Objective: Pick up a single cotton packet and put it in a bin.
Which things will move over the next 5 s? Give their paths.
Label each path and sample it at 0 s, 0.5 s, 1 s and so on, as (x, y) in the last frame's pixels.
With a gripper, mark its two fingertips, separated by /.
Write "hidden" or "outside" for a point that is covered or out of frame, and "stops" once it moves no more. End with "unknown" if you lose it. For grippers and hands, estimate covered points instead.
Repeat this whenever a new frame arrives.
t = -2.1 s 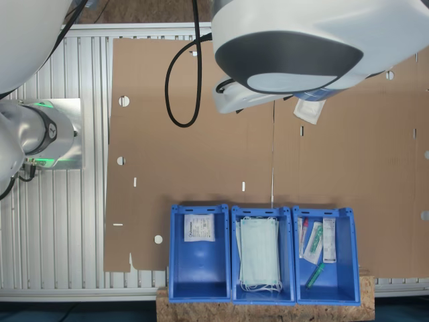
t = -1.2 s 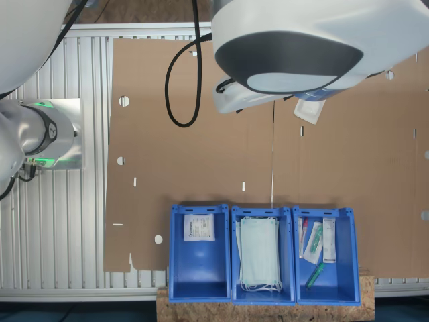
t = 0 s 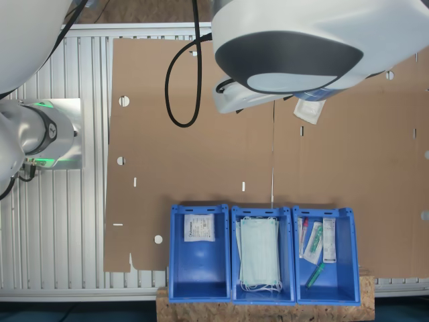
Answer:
gripper: (282, 98)/(237, 110) (282, 98)/(237, 110) (283, 98)/(237, 110) (300, 97)/(256, 109) (311, 101)/(275, 112) (316, 95)/(283, 107) (314, 85)/(282, 94) (326, 88)/(295, 95) (330, 89)/(300, 95) (329, 87)/(301, 94) (326, 96)/(298, 102)

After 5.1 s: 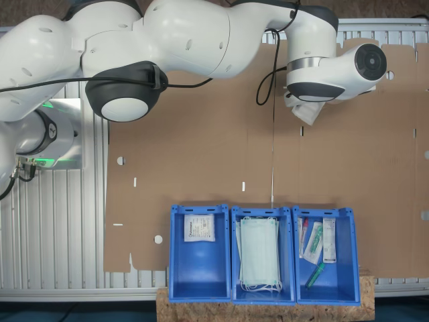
gripper: (326, 99)/(298, 104) (326, 106)/(298, 111) (327, 107)/(299, 112) (327, 109)/(299, 114) (327, 109)/(299, 114) (327, 109)/(299, 114) (324, 110)/(304, 113) (319, 110)/(313, 111) (319, 110)/(313, 111) (321, 108)/(316, 109) (333, 99)/(327, 100)

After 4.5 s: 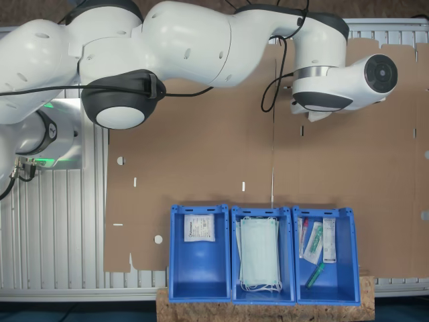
gripper: (321, 108)/(316, 109) (333, 99)/(327, 100) (325, 105)/(318, 106) (293, 125)/(287, 125) (257, 167)/(250, 168) (230, 231)/(223, 231) (214, 263)/(207, 262) (211, 271)/(205, 270) stops

